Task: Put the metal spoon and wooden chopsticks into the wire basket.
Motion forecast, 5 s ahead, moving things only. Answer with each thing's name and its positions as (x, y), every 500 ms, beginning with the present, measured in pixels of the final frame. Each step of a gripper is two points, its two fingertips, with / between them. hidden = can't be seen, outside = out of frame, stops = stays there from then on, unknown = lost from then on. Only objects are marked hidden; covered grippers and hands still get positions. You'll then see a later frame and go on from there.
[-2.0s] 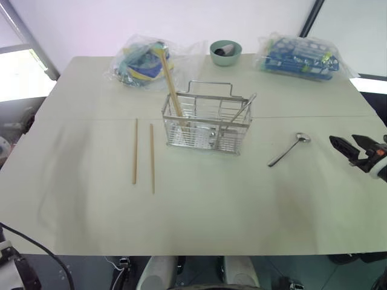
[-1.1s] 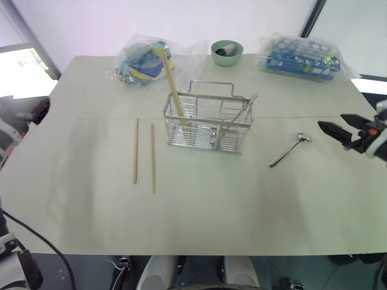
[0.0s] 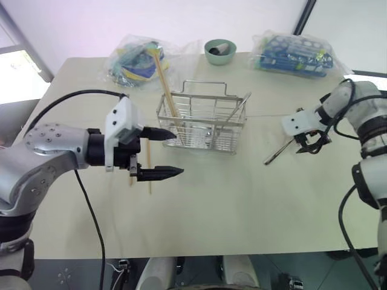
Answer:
metal spoon: (290, 149) (285, 148) (270, 162) (237, 79) (223, 75) (227, 117) (227, 117) (229, 117) (231, 117) stops
wooden chopstick: (135, 151) (135, 151) (135, 151) (135, 151) (135, 151) (135, 151) (135, 151) (136, 151) (138, 150) (135, 147) (108, 48)
left gripper: (177, 137)/(184, 170) (178, 121)/(189, 155) (174, 104)/(186, 138) (175, 89)/(187, 122) (177, 89)/(189, 122) (162, 71)/(180, 101) (120, 84)/(126, 88) (127, 118)/(140, 120) (134, 124)/(148, 124) (134, 126)/(139, 126) (85, 9)/(90, 11)
right gripper: (296, 152)/(287, 134) (291, 152)/(283, 143) (272, 162)/(272, 159) (234, 105)/(233, 101) (221, 90)/(223, 87) (225, 92)/(229, 81) (262, 103)/(248, 81) (252, 125)/(241, 101) (253, 122)/(244, 100) (254, 116)/(247, 94) (256, 108)/(250, 88)

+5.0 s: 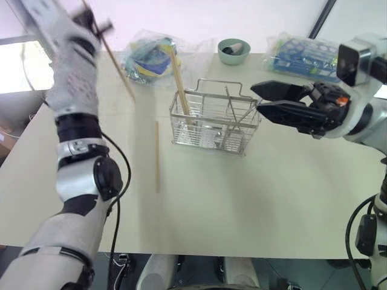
wooden chopstick: (108, 48) (166, 40) (178, 73) (183, 86) (184, 86) (184, 86) (184, 86) (184, 86) (184, 86) (184, 86) (180, 86)
wooden chopstick: (157, 156) (157, 156) (157, 156) (157, 156) (157, 156) (157, 156) (150, 153) (130, 39) (184, 44) (198, 86) (187, 86)
left gripper: (85, 9)/(90, 11) (144, 0)/(149, 0) (174, 5)/(196, 0) (176, 25)/(202, 20) (166, 73)/(183, 71) (156, 121)/(165, 121) (147, 130)/(151, 130) (115, 0)/(120, 0) (177, 0)/(183, 0) (197, 24)/(211, 22) (145, 0)/(175, 0)
right gripper: (256, 108)/(250, 88) (252, 111)/(250, 94) (258, 103)/(257, 88) (259, 102)/(258, 87) (254, 107)/(253, 92) (250, 111)/(249, 96) (251, 112)/(250, 97) (257, 114)/(258, 97) (259, 112)/(261, 95) (257, 108)/(259, 91) (257, 108)/(259, 92)

